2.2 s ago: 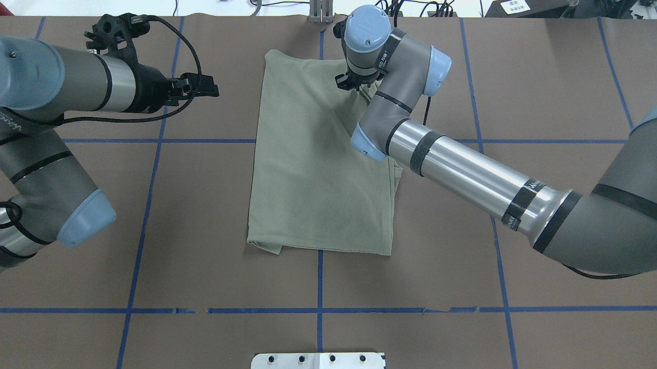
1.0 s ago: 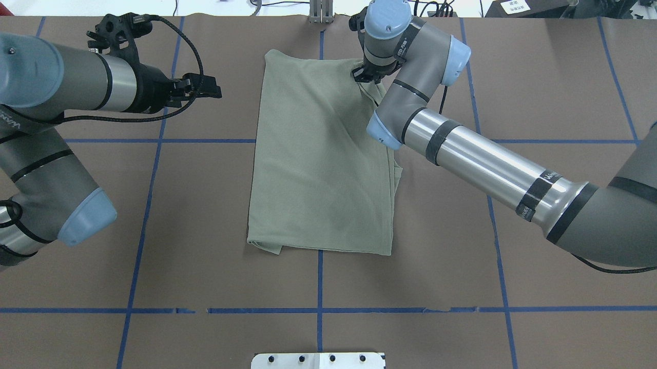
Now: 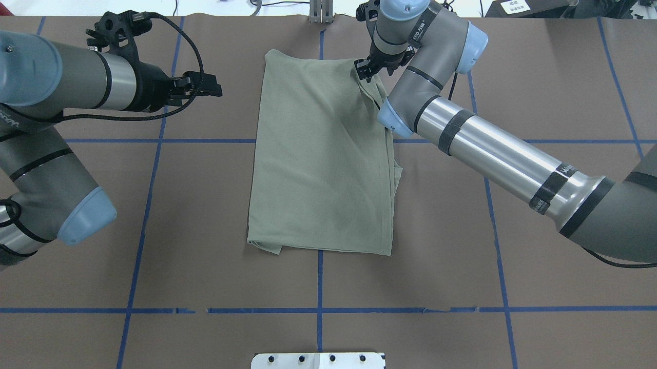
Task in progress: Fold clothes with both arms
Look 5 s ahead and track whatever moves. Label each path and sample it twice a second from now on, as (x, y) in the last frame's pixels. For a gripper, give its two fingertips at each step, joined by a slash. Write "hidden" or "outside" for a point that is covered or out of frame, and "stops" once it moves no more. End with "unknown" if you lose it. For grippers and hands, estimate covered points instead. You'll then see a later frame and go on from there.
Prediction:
robot's left gripper: (182, 100)/(219, 91) (182, 100)/(219, 91) (182, 99)/(219, 91) (182, 100)/(219, 91) (182, 100)/(218, 91) (182, 100)/(219, 91) (183, 102)/(220, 93) (188, 116)/(224, 105) (218, 170)/(253, 152) (241, 216)/(273, 193) (247, 242)/(278, 218)
robot's right gripper: (369, 79)/(386, 74) (360, 96)/(380, 89) (365, 100)/(374, 96) (367, 99)/(375, 96) (376, 90)/(377, 90) (389, 87)/(397, 84) (381, 78)/(411, 68) (385, 87)/(418, 77) (396, 104)/(432, 100) (410, 120)/(446, 121) (413, 125)/(449, 127)

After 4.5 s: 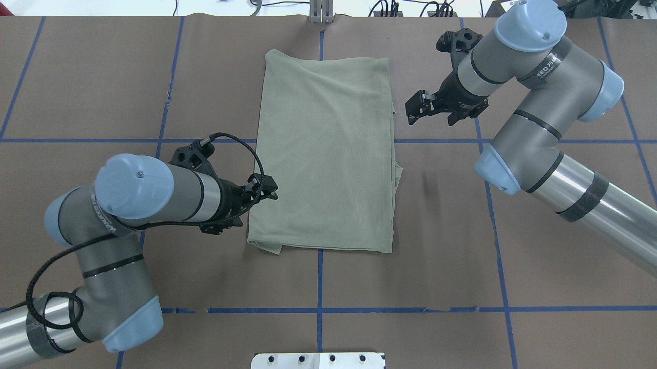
robot's left gripper: (242, 219)/(274, 195) (247, 243)/(278, 219) (242, 243)/(272, 219) (242, 246)/(269, 226) (250, 243)/(266, 231) (253, 241)/(265, 232) (255, 238)/(263, 232) (262, 235)/(264, 233) (267, 242)/(269, 241) stops
robot's right gripper: (411, 121)/(447, 122) (413, 126)/(449, 127) (412, 127)/(448, 129) (412, 128)/(448, 130) (414, 130)/(450, 131) (416, 130)/(452, 132) (418, 131)/(454, 133) (409, 135)/(446, 141) (378, 169)/(414, 184) (363, 208)/(397, 230) (366, 228)/(399, 251)

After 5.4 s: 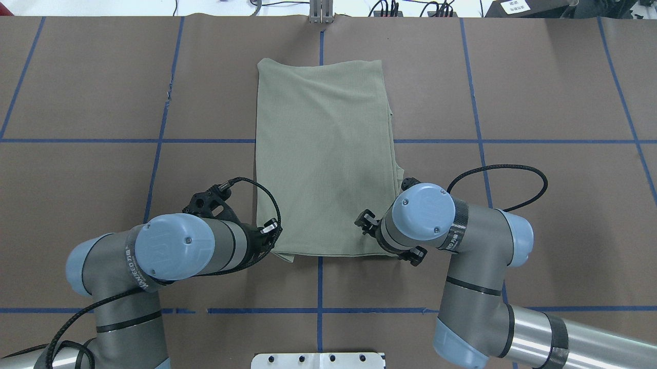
olive green shirt: (325, 160) (325, 160) (325, 161) (325, 162) (325, 166) (323, 173) (320, 180) (317, 187) (319, 182) (318, 175) (317, 172)
robot's left gripper: (268, 244)/(270, 243) (268, 244)/(270, 243) (268, 244)/(270, 243) (268, 244)/(270, 243) (268, 245)/(270, 244) (275, 278)/(277, 276) (266, 310)/(268, 308) (251, 261)/(253, 259) (255, 193)/(257, 191) (248, 149)/(250, 147) (254, 125)/(257, 121)
robot's right gripper: (367, 231)/(399, 254) (368, 234)/(400, 256) (369, 236)/(397, 256) (374, 241)/(385, 249) (373, 240)/(375, 242) (376, 247)/(378, 249) (388, 267)/(390, 269) (373, 225)/(376, 227) (369, 169)/(371, 171) (357, 128)/(359, 130) (352, 113)/(354, 116)

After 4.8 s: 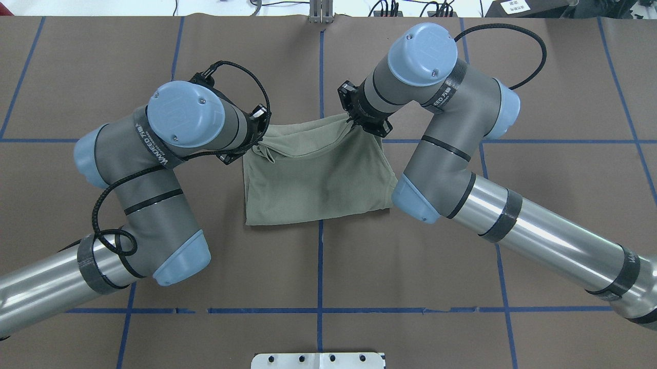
robot's left gripper: (255, 138)/(258, 136) (230, 96)/(245, 79) (204, 96)/(234, 72) (171, 104)/(207, 86) (167, 103)/(203, 85) (161, 99)/(197, 81) (155, 93)/(191, 75) (152, 90)/(189, 72) (134, 88)/(173, 75) (37, 57)/(80, 59) outside
robot's right gripper: (351, 120)/(353, 122) (354, 93)/(364, 104) (344, 76)/(370, 104) (322, 111)/(353, 134) (303, 154)/(340, 163) (294, 151)/(330, 153) (294, 125)/(329, 125) (292, 94)/(327, 95) (324, 76)/(360, 75) (419, 72)/(456, 70) (557, 91)/(592, 82)

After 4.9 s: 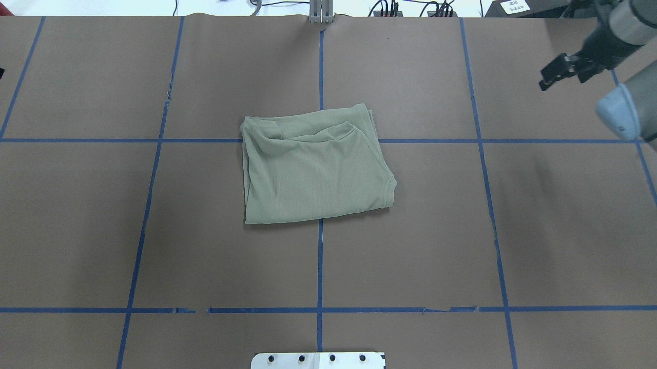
robot's right gripper: (542, 88)/(578, 80) outside outside outside outside outside outside outside outside outside outside

